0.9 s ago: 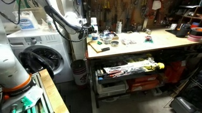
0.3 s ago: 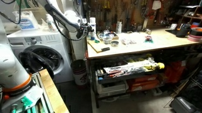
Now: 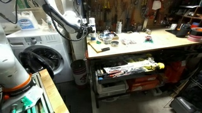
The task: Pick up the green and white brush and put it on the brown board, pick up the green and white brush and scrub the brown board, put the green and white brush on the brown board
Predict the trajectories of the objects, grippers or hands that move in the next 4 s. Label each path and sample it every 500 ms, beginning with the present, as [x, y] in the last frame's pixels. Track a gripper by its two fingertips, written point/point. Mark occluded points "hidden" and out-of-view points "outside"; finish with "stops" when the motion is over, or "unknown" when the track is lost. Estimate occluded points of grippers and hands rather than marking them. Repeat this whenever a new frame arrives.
green and white brush: [95, 39] [98, 40] [99, 41] [99, 42] [98, 43] stops
gripper: [95, 31]/[94, 32] [96, 33]/[95, 34] [97, 35]/[97, 36] [98, 36]/[97, 37] [98, 38]/[95, 42] [99, 36]/[93, 40] [97, 29]/[92, 30] [94, 28]/[90, 28] [87, 29]/[84, 32]

